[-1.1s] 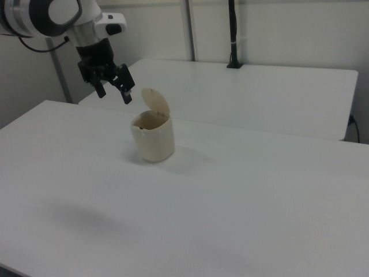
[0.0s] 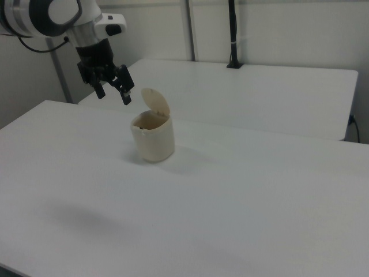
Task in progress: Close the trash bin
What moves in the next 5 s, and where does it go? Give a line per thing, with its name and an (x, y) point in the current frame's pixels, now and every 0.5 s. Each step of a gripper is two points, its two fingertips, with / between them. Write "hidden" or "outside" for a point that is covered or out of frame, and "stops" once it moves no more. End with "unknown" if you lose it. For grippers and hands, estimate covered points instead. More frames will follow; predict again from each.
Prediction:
gripper: (128, 102)/(104, 97) (127, 104)/(104, 98) (127, 104)/(104, 98) (127, 104)/(104, 98) (127, 104)/(103, 98) (131, 104)/(107, 99) (131, 104)/(107, 98) (129, 106)/(111, 96) (136, 100)/(125, 85) (150, 86)/(142, 67) (159, 73)/(154, 56)

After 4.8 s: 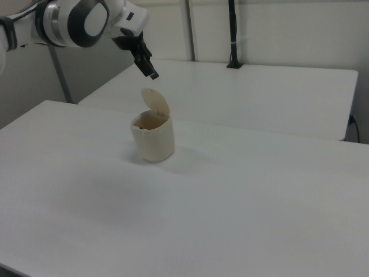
cream trash bin lid: (156, 102) (156, 102) (155, 103) (155, 104) (154, 105) (151, 113) (149, 120) stops
gripper: (156, 77)/(149, 58) (158, 68)/(156, 63) (158, 70)/(158, 70) (158, 83)/(158, 83) (151, 91)/(151, 91) (146, 108)/(146, 108) (145, 122)/(145, 122) (147, 112)/(147, 112) (127, 102)/(127, 101) (113, 109)/(107, 102) (130, 106)/(107, 102)

